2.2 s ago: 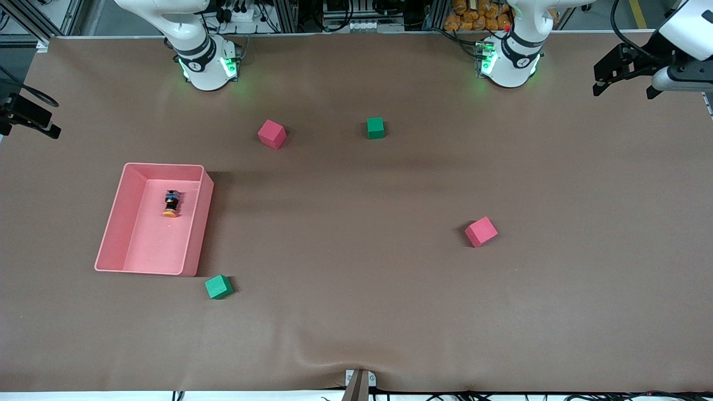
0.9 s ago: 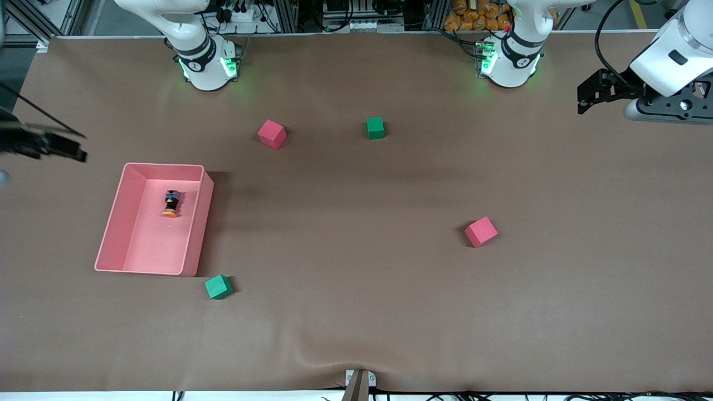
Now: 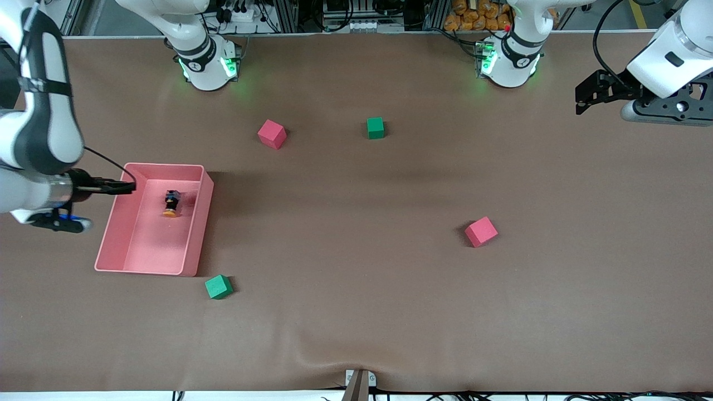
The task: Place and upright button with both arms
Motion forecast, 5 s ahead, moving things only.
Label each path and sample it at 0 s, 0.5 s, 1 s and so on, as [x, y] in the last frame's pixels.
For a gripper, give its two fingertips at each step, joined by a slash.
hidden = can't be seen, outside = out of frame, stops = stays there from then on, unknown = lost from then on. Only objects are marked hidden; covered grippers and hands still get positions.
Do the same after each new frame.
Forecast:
black push button with orange cap: [172, 203] [172, 203] [172, 203] [172, 203] [168, 201] [163, 194] [211, 184] [267, 179] hidden [376, 203] [378, 207]
robot's left gripper: [579, 111]/[627, 115] [586, 113]/[635, 115] [597, 117]/[647, 118] [603, 120]/[655, 121] [595, 121]/[646, 123] [587, 121]/[637, 123] [583, 123]/[632, 125] [563, 145]/[605, 148] [559, 152]/[599, 155] [555, 143]/[596, 146] [526, 149]/[563, 152]
robot's right gripper: [102, 181]/[134, 186] [140, 197]/[169, 200] [151, 198]/[178, 200] [160, 202]/[184, 203] [167, 202]/[176, 202] [151, 194]/[161, 192] [197, 187]/[208, 181] [289, 188]/[301, 184] [350, 198]/[361, 198] [372, 205]/[384, 206] [363, 205]/[393, 208]

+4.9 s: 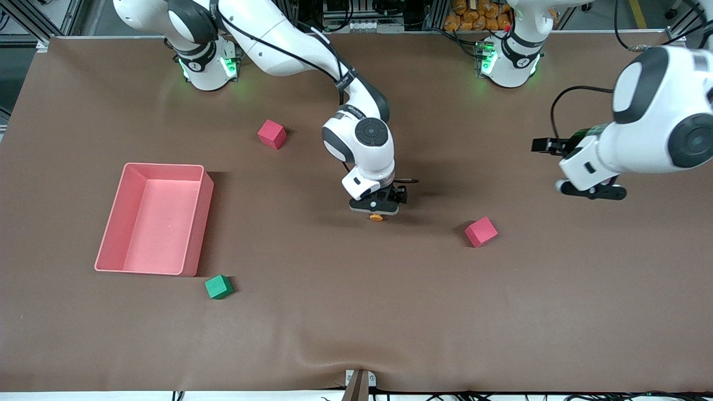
black push button with orange cap: [378, 207] [378, 207] [378, 207] [378, 207] hidden hidden hidden hidden hidden [321, 194] [315, 195]
robot's left gripper: [536, 148]/[573, 152] [505, 157]/[540, 159] [438, 167]/[471, 168] [368, 169]/[396, 174] [365, 190]/[392, 197] [365, 196]/[385, 201] [368, 201]/[385, 206] [373, 202]/[383, 204] [356, 196]/[366, 196] [313, 194]/[324, 194] [308, 196]/[319, 196]
robot's right gripper: [367, 204]/[395, 207] [325, 211]/[358, 214] [228, 188]/[265, 188] [127, 165]/[167, 164] [30, 132]/[73, 132] [27, 115]/[72, 116] [30, 121]/[75, 122] [28, 121]/[72, 123] [27, 123]/[72, 125] [27, 129]/[73, 131] [31, 140]/[74, 143]

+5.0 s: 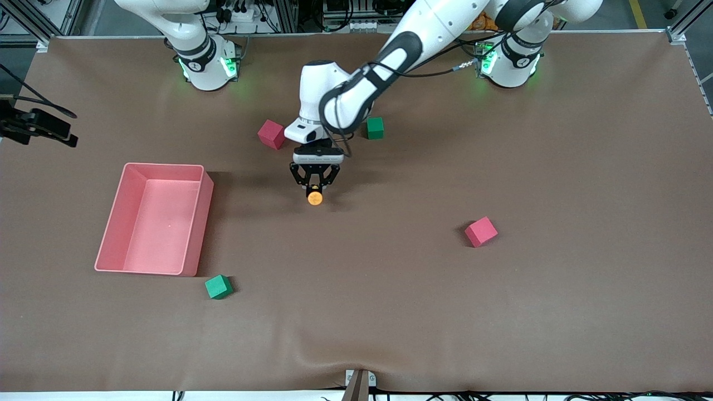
robot's left gripper: [307, 196]/[318, 196] [320, 205]/[331, 206] [318, 198]/[328, 199] [314, 192]/[332, 194] [300, 162]/[327, 161] [294, 141]/[322, 134] [306, 152]/[341, 143] [419, 189]/[458, 175] [505, 197]/[546, 183] [579, 139]/[629, 133] [601, 106]/[651, 104]
robot's right gripper: [30, 140]/[74, 143] [4, 132]/[50, 136] [6, 132]/[51, 136] [6, 132]/[52, 136] [6, 131]/[51, 136] [4, 130]/[50, 134] stops

